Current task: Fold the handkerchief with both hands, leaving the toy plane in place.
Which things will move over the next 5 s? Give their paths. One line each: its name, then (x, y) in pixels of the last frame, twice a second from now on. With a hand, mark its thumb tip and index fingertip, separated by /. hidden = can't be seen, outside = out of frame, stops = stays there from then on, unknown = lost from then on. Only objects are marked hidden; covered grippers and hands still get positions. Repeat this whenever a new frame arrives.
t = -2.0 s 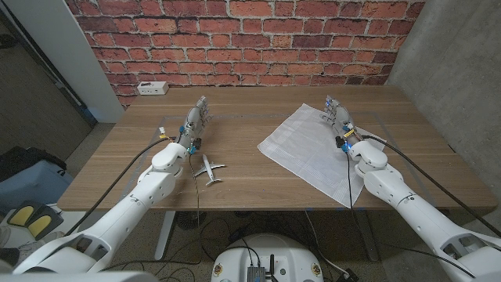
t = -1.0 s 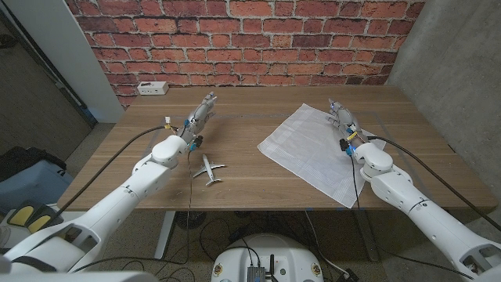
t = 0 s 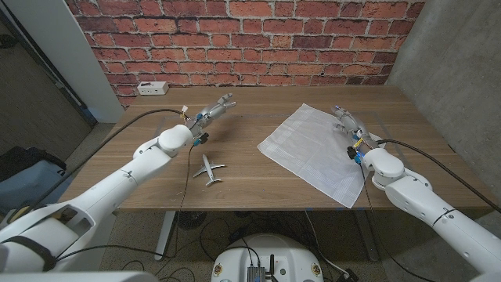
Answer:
left robot hand: (236, 103) (241, 107) (245, 111) (249, 113) (251, 117) (253, 120) (254, 125) (255, 128) (255, 131) (253, 137) (250, 139)
right robot hand: (336, 126)/(333, 108) (338, 129)/(332, 113) (339, 130)/(334, 117) (336, 127)/(338, 120) (335, 129)/(341, 124) (336, 134)/(343, 130) (335, 141)/(342, 135) (337, 146)/(342, 141) (338, 151)/(342, 146) (336, 160)/(344, 152) (333, 168)/(343, 156)

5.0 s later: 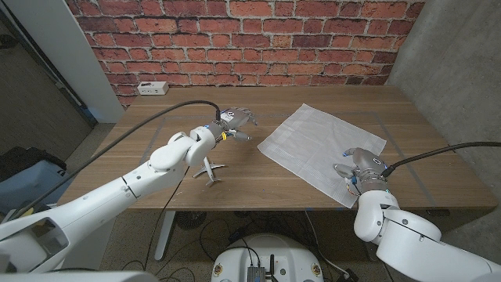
left robot hand: (250, 139) (249, 140) (252, 142) (252, 142) (253, 143) (257, 148) (260, 152) (263, 155) stops
right robot hand: (333, 166)/(344, 154) (323, 191)/(331, 179) (326, 196)/(328, 185) (337, 183)/(337, 174) (343, 173)/(343, 166) (344, 170)/(344, 163) (345, 166)/(344, 159) (346, 163)/(345, 157) stops

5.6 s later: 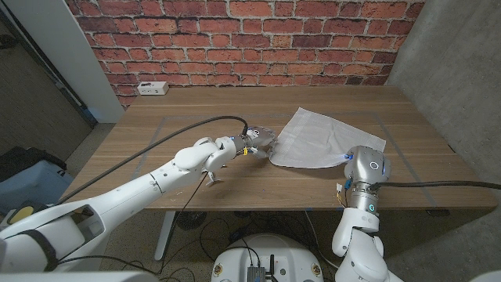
white handkerchief: (325, 143) (324, 143) (324, 143) (326, 143) (327, 144) (327, 145) (326, 146) (324, 147) (319, 153) (316, 156) (315, 156)
left robot hand: (268, 155) (268, 152) (268, 149) (267, 143) (266, 138) (265, 133) (265, 130) (262, 125) (263, 120) stops
right robot hand: (347, 161)/(346, 156) (350, 162)/(349, 157) (354, 163)/(353, 158) (359, 164)/(358, 159) (365, 165)/(363, 160) (369, 164)/(367, 159) (371, 159)/(370, 154) (373, 155)/(372, 149) (373, 155)/(372, 144) (366, 150)/(368, 142) (352, 148)/(358, 141)

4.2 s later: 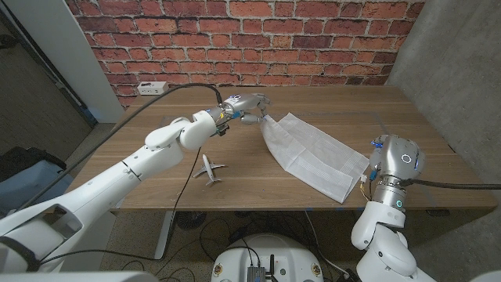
white handkerchief: (316, 156) (315, 156) (315, 156) (314, 156) (312, 156) (310, 155) (308, 155) stops
left robot hand: (263, 118) (265, 118) (263, 117) (262, 116) (261, 113) (260, 111) stops
right robot hand: (373, 155)/(372, 143) (361, 146)/(366, 142) (347, 148)/(352, 141) (332, 150)/(339, 140) (319, 151)/(325, 139) (314, 154)/(320, 142) (311, 158)/(317, 146) (313, 160)/(318, 150) (318, 162)/(320, 154) (322, 163)/(323, 159) (323, 171)/(323, 167)

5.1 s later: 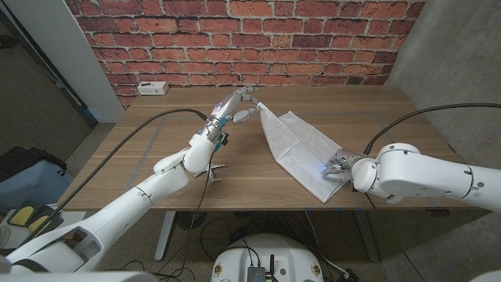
white handkerchief: (305, 154) (302, 156) (301, 156) (303, 154) (306, 151) (309, 148) (310, 145) (310, 144) stops
right robot hand: (323, 173)/(323, 169) (322, 173)/(322, 169) (327, 168)/(327, 164) (335, 162)/(336, 158) (343, 155)/(345, 151) (347, 147)/(349, 142) (349, 141)/(351, 135) (351, 137)/(352, 131) (355, 134)/(356, 130) stops

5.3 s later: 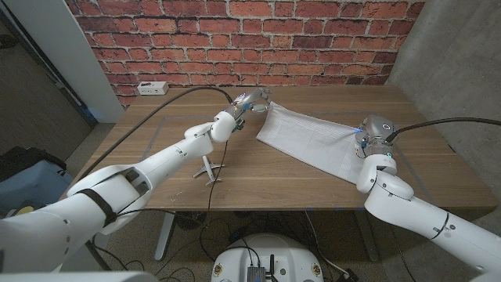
left robot hand: (268, 107) (269, 108) (270, 109) (273, 110) (277, 111) (280, 113) (282, 116) (283, 119) (284, 122) (285, 125) (286, 126)
right robot hand: (356, 134)/(359, 129) (355, 134)/(358, 129) (354, 136)/(358, 128) (353, 137)/(357, 126) (349, 137)/(353, 127) (344, 138)/(348, 130) (339, 141)/(345, 134) (334, 146)/(343, 139) (331, 153)/(342, 144) (329, 161)/(340, 149) (328, 165)/(340, 151)

